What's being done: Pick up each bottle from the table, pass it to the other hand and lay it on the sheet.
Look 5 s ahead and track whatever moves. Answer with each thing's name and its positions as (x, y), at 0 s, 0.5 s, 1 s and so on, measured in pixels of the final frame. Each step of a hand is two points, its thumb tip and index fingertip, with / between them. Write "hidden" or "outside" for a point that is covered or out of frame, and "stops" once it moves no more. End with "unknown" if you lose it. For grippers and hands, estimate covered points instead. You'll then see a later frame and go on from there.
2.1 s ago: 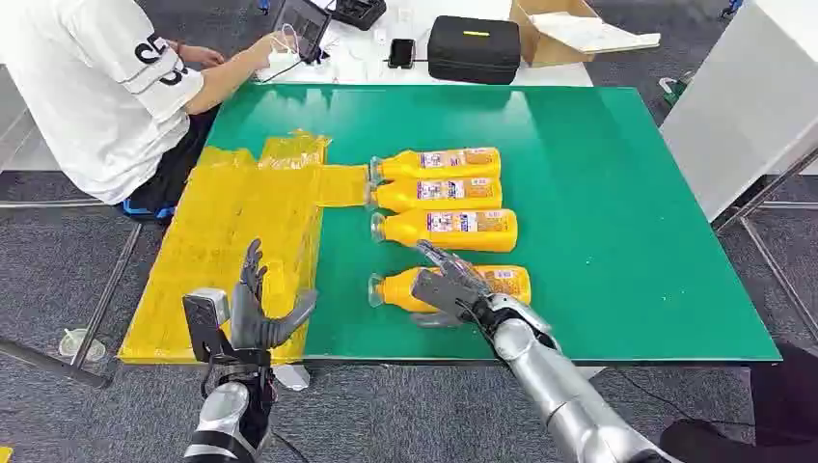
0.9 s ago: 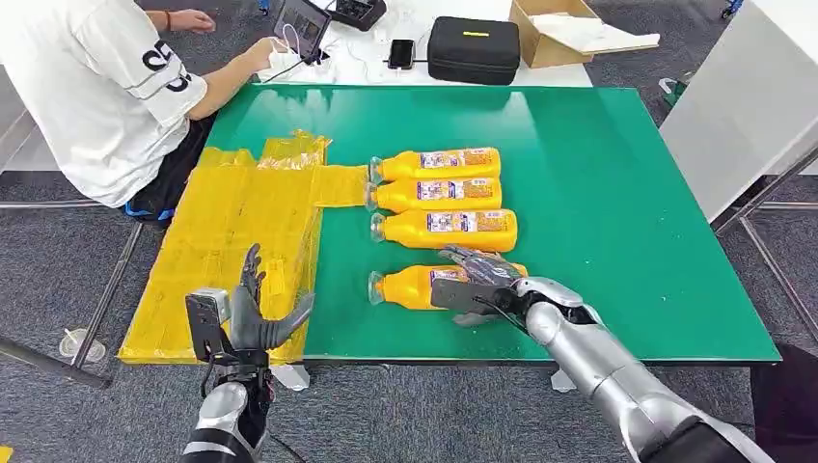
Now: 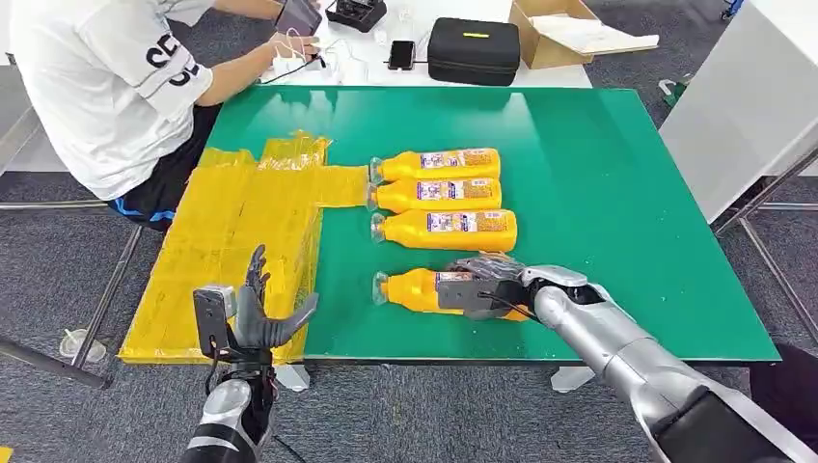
orange detergent bottle: (454, 293) (445, 283) (441, 230) (443, 243) (378, 263) (345, 271) (333, 278) (324, 289) (323, 291) (315, 294) (302, 288)
left robot hand: (316, 295)/(262, 246) (317, 295)/(263, 247) (311, 276)/(254, 224) (323, 285)/(281, 216) (348, 296)/(314, 222) (363, 309)/(330, 238) (358, 309)/(339, 235) (361, 310)/(337, 244) (360, 309)/(343, 256) (349, 304)/(342, 268) (337, 295)/(326, 262)
right robot hand: (467, 315)/(449, 265) (458, 308)/(446, 257) (440, 270)/(476, 211) (439, 283)/(474, 229) (384, 306)/(409, 246) (362, 322)/(374, 254) (349, 331)/(361, 262) (339, 341)/(351, 272) (337, 342)/(348, 274) (329, 343)/(335, 271) (328, 337)/(344, 260)

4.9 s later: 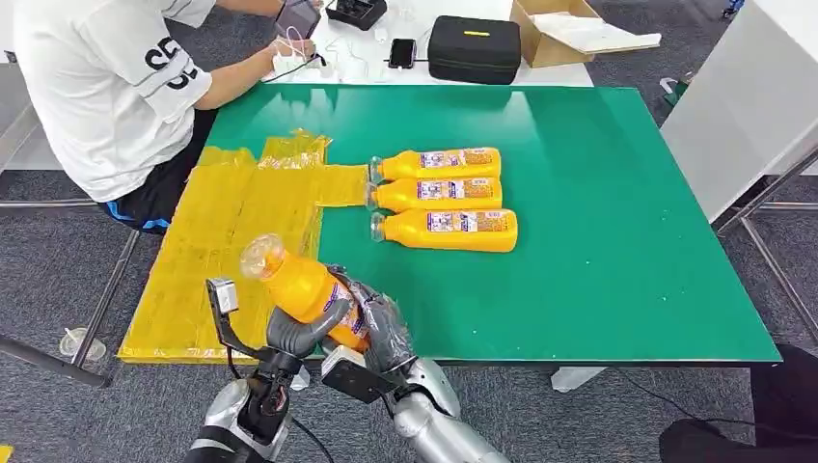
orange detergent bottle: (311, 294) (266, 265) (208, 228) (218, 245) (227, 262) (233, 274) (236, 277) (238, 278) (240, 280) (240, 280) (241, 271)
left robot hand: (346, 303)/(340, 269) (300, 262)/(268, 238) (243, 221)/(179, 194) (239, 250)/(207, 215) (235, 279)/(236, 235) (242, 299)/(258, 244) (265, 303)/(269, 238) (270, 282)/(256, 224) (241, 219)/(182, 169) (218, 220)/(138, 176) (230, 231)/(145, 186)
right robot hand: (325, 343)/(331, 270) (343, 313)/(394, 221) (417, 303)/(447, 200) (402, 305)/(419, 201) (387, 307)/(390, 203) (375, 308)/(371, 207) (369, 308)/(365, 213) (363, 310)/(360, 216) (360, 311)/(370, 222) (403, 273)/(441, 191) (441, 243)/(490, 168)
human hand (person's right) on the left: (294, 40)/(314, 45) (294, 40)/(314, 45) (294, 40)/(314, 45) (294, 40)/(314, 45) (294, 41)/(314, 46) (294, 41)/(315, 46) (294, 42)/(316, 48) (294, 43)/(316, 48) (293, 41)/(315, 46) (291, 38)/(313, 44) (265, 52)/(280, 61)
second person's hand: outside outside (812, 408)/(805, 422) (800, 408)/(793, 422) (788, 407)/(781, 421) (784, 409)/(776, 423) (793, 412)/(785, 426) (811, 400)/(802, 420) (813, 399)/(805, 411) outside outside

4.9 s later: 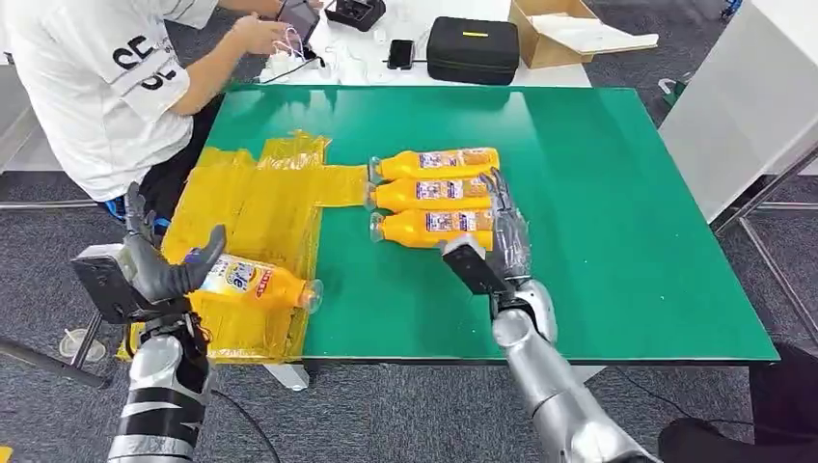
orange detergent bottle: (240, 280) (246, 235) (252, 194) (253, 185) stops
orange detergent bottle: (446, 229) (446, 229) (446, 229) (455, 263) (464, 284) (467, 284) (467, 284) (467, 284) (467, 279) (467, 275) (452, 248)
left robot hand: (221, 228)/(134, 184) (264, 245)/(190, 193) (280, 255)/(214, 204) (282, 260)/(220, 209) (282, 265)/(221, 216) (274, 269)/(210, 224) (252, 284)/(187, 240) (251, 285)/(184, 243) (253, 283)/(188, 241) (256, 280)/(192, 239) (272, 284)/(218, 240)
right robot hand: (441, 244)/(492, 169) (439, 236)/(481, 165) (435, 250)/(468, 186) (440, 245)/(464, 181) (414, 228)/(442, 146) (404, 266)/(429, 180) (458, 304)/(472, 231) (470, 294)/(489, 225) (487, 300)/(491, 237) (504, 306)/(493, 248) (479, 293)/(488, 235)
human hand (person's right) on the left: (276, 23)/(295, 28) (219, 167)/(220, 194) (359, 200)/(370, 229) (410, 242)/(424, 266) (412, 255)/(422, 290) (256, 97)/(267, 114) (196, 33)/(206, 41) (171, 64)/(187, 77) (174, 76)/(188, 88) (178, 88)/(189, 100) (175, 95)/(188, 107)
human hand (person's left) on the right: (291, 12)/(320, 5) (291, 12)/(320, 5) (291, 12)/(320, 5) (291, 12)/(320, 5) (291, 12)/(320, 5) (291, 12)/(317, 5) (276, 3)/(279, 15) (276, 5)/(277, 18) (278, 4)/(279, 16) (280, 3)/(281, 14) (262, 20)/(267, 30)

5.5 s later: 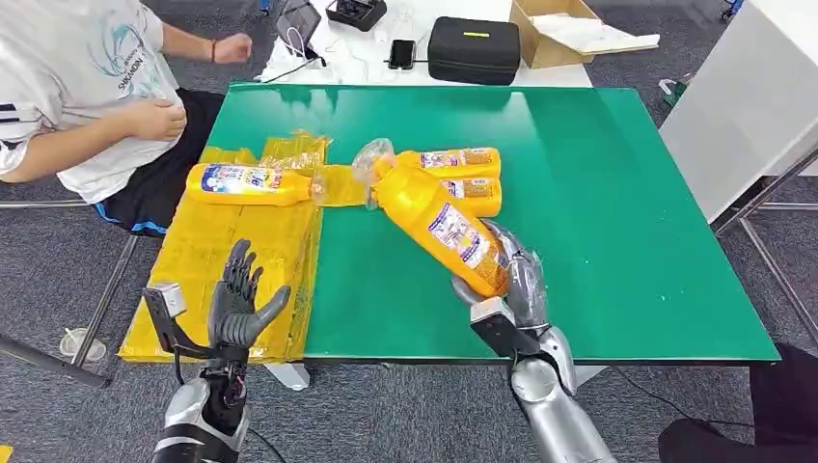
orange detergent bottle: (438, 221) (424, 240) (350, 272) (318, 286) (309, 294) (304, 289) (263, 262) (211, 236) (220, 259) (227, 273) (229, 275)
orange detergent bottle: (435, 197) (435, 197) (446, 206) (464, 281) stops
left robot hand: (288, 288)/(244, 240) (316, 297)/(293, 229) (336, 306)/(307, 243) (339, 307)/(326, 236) (335, 307)/(326, 248) (329, 295)/(318, 252) (294, 262)/(257, 238) (243, 238)/(188, 219) (233, 273)/(228, 236) (237, 293)/(255, 244) (260, 291)/(263, 236)
right robot hand: (455, 280)/(483, 221) (432, 302)/(465, 246) (373, 333)/(397, 272) (341, 347)/(367, 284) (332, 357)/(350, 292) (329, 360)/(355, 284) (346, 339)/(374, 258) (383, 307)/(402, 219) (406, 309)/(414, 202) (417, 308)/(414, 194) (408, 301)/(399, 201)
human hand (person's right) on the left: (173, 102)/(187, 114) (215, 74)/(230, 79) (406, 196)/(417, 211) (405, 233)/(418, 247) (335, 98)/(352, 105) (210, 61)/(226, 68) (137, 45)/(153, 52) (141, 53)/(156, 62) (143, 55)/(158, 64) (146, 53)/(160, 63) (149, 44)/(164, 57)
human hand (person's left) on the right: (244, 37)/(252, 46) (204, 82)/(215, 93) (225, 110)/(233, 123) stops
second person's hand: outside outside outside outside outside outside outside (788, 407)/(782, 423) (769, 408)/(764, 423) (769, 409)/(764, 423) (796, 410)/(789, 423)

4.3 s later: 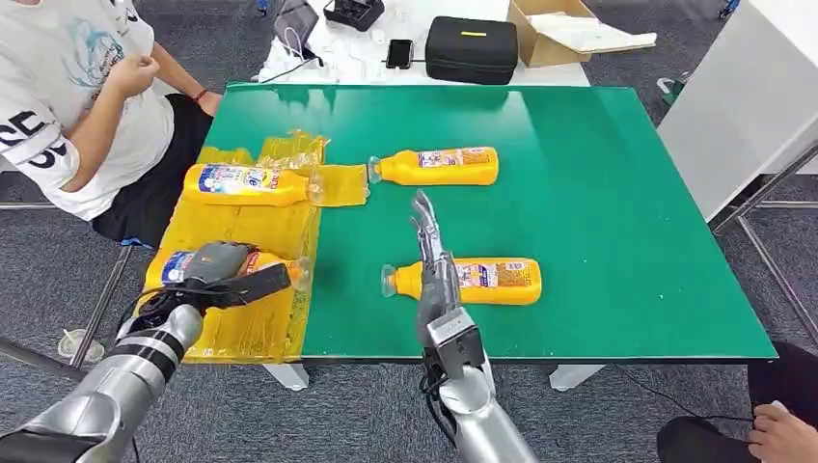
orange detergent bottle: (226, 272) (228, 274) (230, 276) (231, 276) (239, 225) (240, 212) stops
orange detergent bottle: (464, 281) (464, 281) (464, 281) (464, 281) (464, 281) (464, 279) (465, 280) (467, 281) (467, 272) (462, 221) (427, 228)
left robot hand: (227, 294)/(252, 247) (251, 292)/(259, 239) (274, 289)/(267, 231) (201, 217)/(137, 183) (178, 220)/(87, 186) (189, 228)/(100, 190) (202, 230)/(118, 191) (214, 231)/(135, 192) (229, 234)/(158, 195) (259, 245)/(200, 202) (297, 265)/(248, 215)
right robot hand: (421, 311)/(421, 192) (412, 304)/(405, 198) (403, 297)/(390, 205) (387, 280)/(424, 204) (423, 291)/(455, 222) (447, 302)/(460, 229) (458, 304)/(461, 238) (466, 304)/(462, 248) (471, 296)/(467, 247) (461, 258)/(487, 203) (427, 270)/(456, 212)
human hand (person's right) on the left: (144, 56)/(159, 65) (148, 47)/(162, 59) (151, 38)/(166, 54) (178, 237)/(167, 274) (200, 198)/(199, 217) (171, 67)/(185, 81) (155, 38)/(175, 46) (143, 40)/(168, 39) (135, 40)/(164, 33) (140, 33)/(172, 29) (128, 33)/(170, 30)
human hand (person's left) on the right: (226, 104)/(235, 118) (227, 105)/(235, 119) (227, 106)/(235, 120) (226, 105)/(235, 119) (225, 105)/(233, 119) (201, 115)/(217, 121) (184, 89)/(209, 103) (169, 54)/(205, 79) (159, 22)/(203, 55) (169, 5)/(215, 29) (169, 1)/(211, 17)
second person's hand: (758, 408)/(754, 423) (785, 409)/(779, 423) (812, 411)/(804, 423) outside outside outside outside outside outside outside outside

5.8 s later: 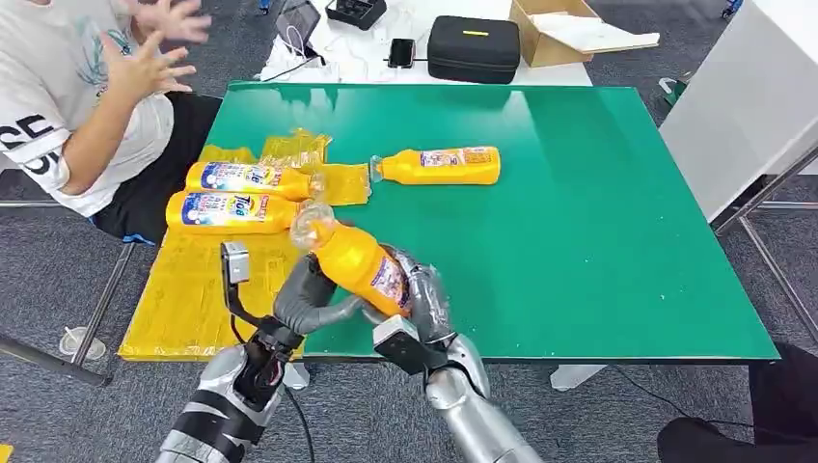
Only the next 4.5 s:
orange detergent bottle: (358, 262) (341, 266) (329, 271) (323, 273) (318, 275) (281, 259) (236, 238) (192, 217) (205, 251) (229, 279)
orange detergent bottle: (436, 165) (436, 165) (436, 165) (436, 165) (436, 165) (436, 165) (436, 165) (436, 165) (439, 191) (445, 229)
left robot hand: (360, 301)/(329, 238) (359, 303)/(358, 226) (362, 298)/(349, 228) (355, 293)/(344, 238) (349, 289)/(340, 247) (314, 266)/(288, 236) (273, 238)/(225, 218) (231, 211)/(161, 201) (221, 269)/(221, 217) (235, 302)/(268, 257)
right robot hand: (364, 310)/(387, 247) (350, 318)/(371, 253) (337, 324)/(358, 262) (327, 326)/(352, 263) (317, 328)/(346, 265) (340, 316)/(375, 243) (372, 301)/(412, 215) (404, 285)/(449, 188) (431, 274)/(468, 181) (433, 270)/(461, 175)
human hand (person's right) on the left: (104, 36)/(161, 35) (111, 37)/(166, 33) (123, 32)/(189, 15) outside outside outside outside (80, 24)/(100, 37) (124, 83)/(141, 87) (148, 123)/(169, 124)
human hand (person's left) on the right: (164, 1)/(199, 4) (185, 1)/(217, 10) (137, 4)/(194, 38) outside outside outside outside (175, 61)/(183, 82) (314, 141)/(359, 130) (396, 243)/(446, 226)

